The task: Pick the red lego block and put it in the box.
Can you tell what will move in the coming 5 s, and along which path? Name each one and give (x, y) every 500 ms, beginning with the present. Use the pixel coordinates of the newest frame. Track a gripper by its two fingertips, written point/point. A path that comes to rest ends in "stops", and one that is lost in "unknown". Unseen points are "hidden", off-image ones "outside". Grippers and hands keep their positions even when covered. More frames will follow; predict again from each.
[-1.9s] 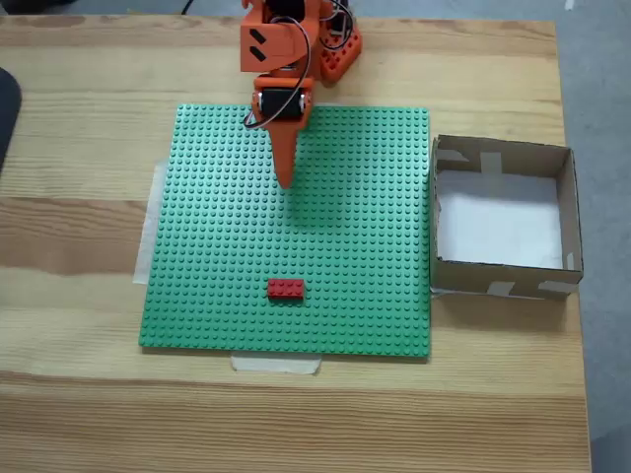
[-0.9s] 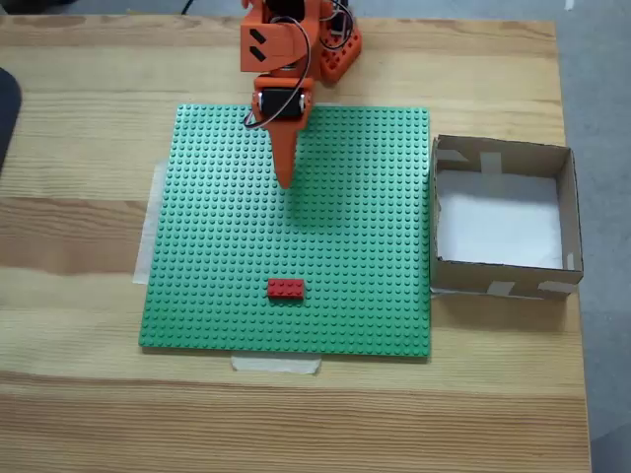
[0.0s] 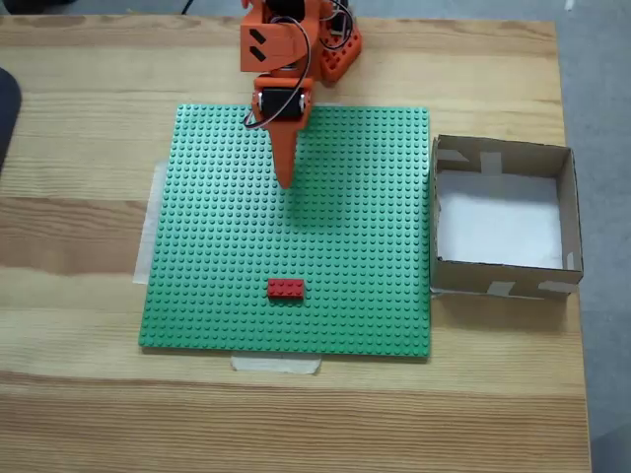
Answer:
orange gripper: (285, 186)/(286, 183) (285, 186)/(286, 183) (285, 186)/(286, 183) (285, 186)/(286, 183) (285, 186)/(286, 183) (285, 186)/(286, 183) (285, 186)/(286, 183) (285, 185)/(286, 182) (278, 183)/(279, 180) (275, 196)/(276, 192) (265, 229)/(267, 222)

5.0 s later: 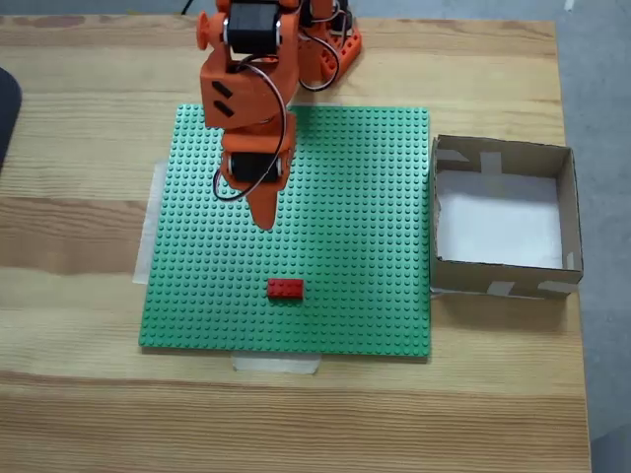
orange gripper: (265, 229)/(267, 222) (273, 252)/(274, 241) (278, 277)/(279, 257) (281, 291)/(282, 263) (284, 299)/(283, 269) (286, 306)/(284, 274) (289, 311)/(286, 279) (286, 315)/(285, 281) (279, 314)/(280, 282) (283, 308)/(283, 284) (285, 302)/(284, 281)

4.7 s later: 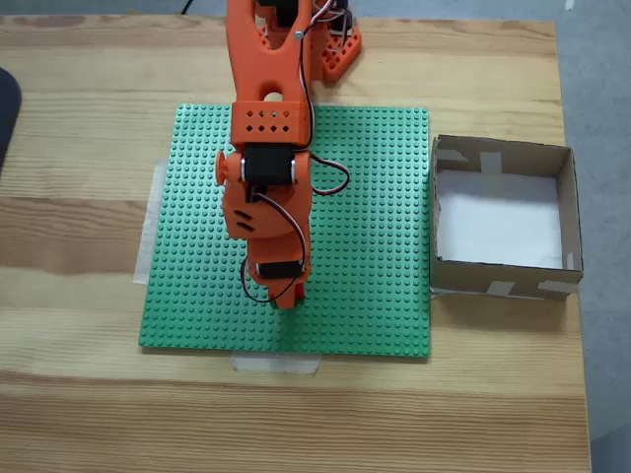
red lego block: (286, 291) (285, 284) (283, 278) (282, 272) (350, 242) (418, 212) (488, 177) (501, 178) (512, 177) (514, 197) (517, 268)
orange gripper: (286, 305)/(285, 285) (284, 299)/(284, 279) (283, 292)/(282, 272) (281, 286)/(281, 266) (353, 253)/(348, 235) (425, 220)/(415, 204) (499, 186)/(485, 172) (511, 187)/(496, 172) (523, 186)/(507, 171) (525, 188)/(507, 174) (522, 190)/(502, 175)

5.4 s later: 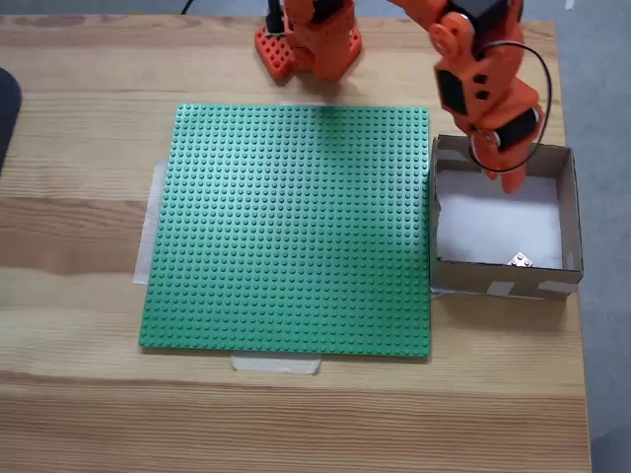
orange gripper: (511, 191)/(492, 176) (475, 172)/(464, 165) (414, 161)/(410, 156) (342, 163)/(341, 159) (302, 173)/(302, 170) (292, 181)/(292, 178) (291, 183)/(291, 180) (290, 185)/(290, 182) stops

